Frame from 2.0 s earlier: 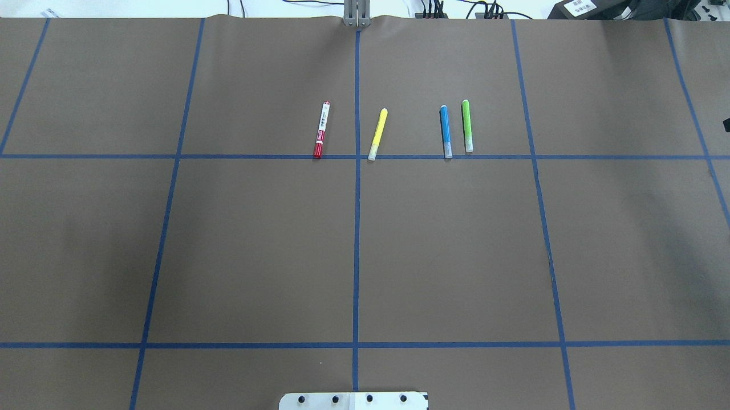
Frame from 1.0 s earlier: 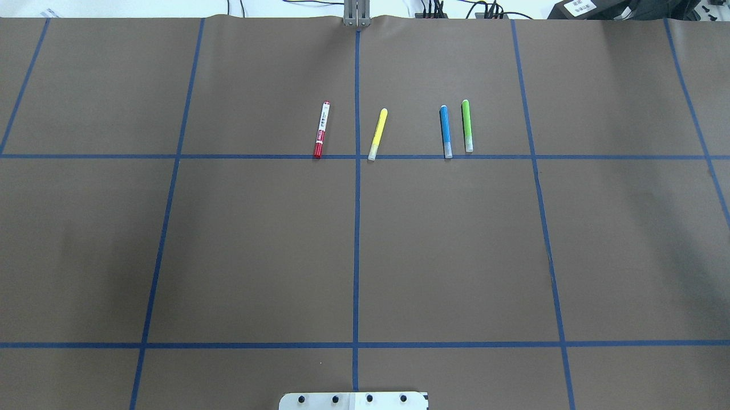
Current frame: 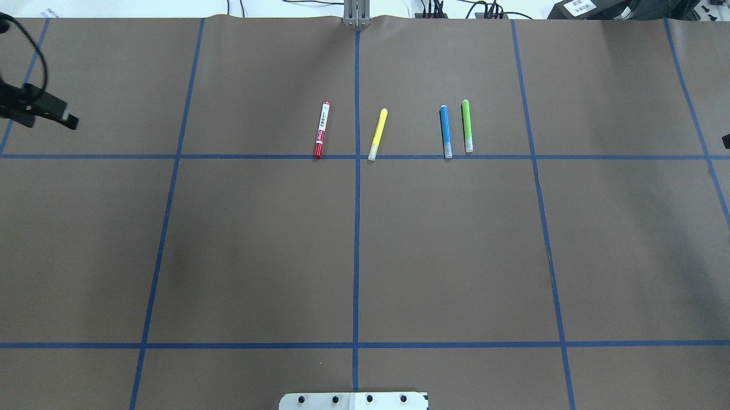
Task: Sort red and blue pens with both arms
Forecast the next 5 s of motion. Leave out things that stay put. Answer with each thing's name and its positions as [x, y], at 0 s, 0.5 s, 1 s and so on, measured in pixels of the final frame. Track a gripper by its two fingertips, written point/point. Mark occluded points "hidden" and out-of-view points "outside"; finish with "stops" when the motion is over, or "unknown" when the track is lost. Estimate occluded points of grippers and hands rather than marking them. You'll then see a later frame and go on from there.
red and white marker pen: [322, 130] [322, 130] [322, 130] [322, 130] [322, 130] [322, 130] [323, 130] [325, 122] [272, 112] [182, 108] hidden
robot's left gripper: [33, 127]/[72, 129] [170, 138]/[209, 143] [264, 137]/[303, 144] [298, 133]/[335, 141] [305, 138]/[334, 145] [308, 145]/[332, 151] [312, 151]/[326, 154] [316, 145]/[323, 146] [266, 135]/[273, 136] [173, 133]/[180, 133] [65, 142]/[73, 142]
robot's right gripper: [714, 151]/outside [697, 158]/[726, 161] [690, 162]/[719, 164] [688, 168]/[716, 168] [682, 176]/[710, 176] [679, 179]/[707, 179] [678, 179]/[706, 179] [669, 180]/[697, 180] [625, 164]/[656, 166] [550, 154]/[587, 158] [486, 152]/[524, 156]

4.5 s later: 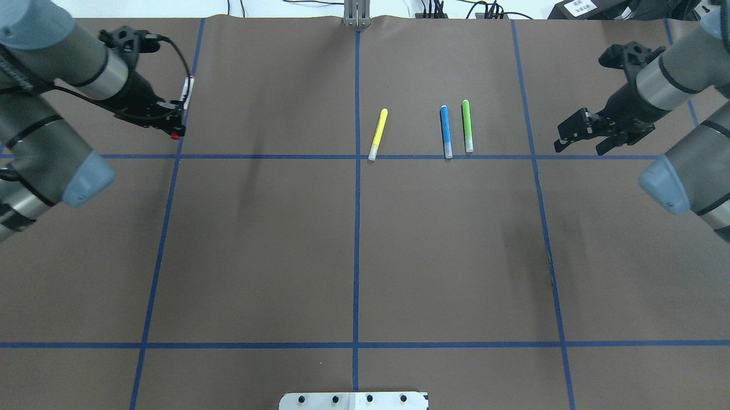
blue pen: [446, 132] [446, 132] [446, 132] [446, 132] [446, 132] [446, 132] [446, 132] [448, 127] [452, 116] [457, 105] [470, 104]
robot's left gripper: [177, 133]/[184, 133] [67, 142]/[75, 141] [6, 150]/[13, 150] outside outside outside outside outside outside outside outside
robot's right gripper: [552, 154]/[589, 158] [488, 152]/[526, 156] [445, 149]/[481, 153] [426, 149]/[457, 155] [429, 154]/[455, 159] [430, 156]/[452, 160] [433, 157]/[446, 159] [436, 159]/[442, 160] [433, 143]/[439, 144] [448, 132]/[454, 134] [462, 133]/[468, 134]

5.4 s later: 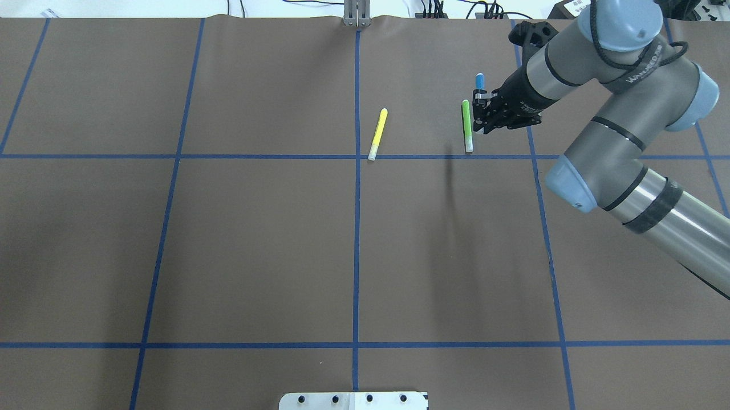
blue pen: [479, 102] [532, 107] [584, 111] [608, 115] [622, 114] [635, 111] [653, 112] [681, 122] [706, 131] hidden hidden
robot's right gripper: [473, 131]/[479, 133] [521, 127]/[527, 130] [576, 138]/[582, 142] [600, 144]/[606, 148] [615, 144]/[621, 148] [622, 142]/[628, 147] [642, 136]/[647, 141] [661, 144]/[667, 148] [699, 165]/[705, 168] outside outside

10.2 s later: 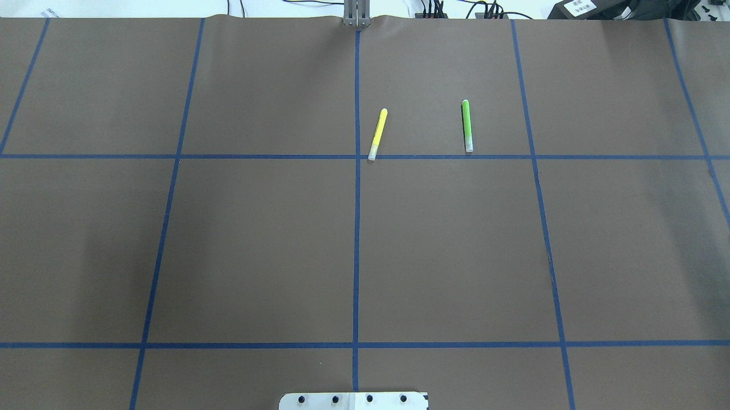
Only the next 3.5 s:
robot's right gripper: outside [717, 159]/outside [706, 151]/outside [704, 152]/outside [700, 148]/outside [697, 149]/outside stops

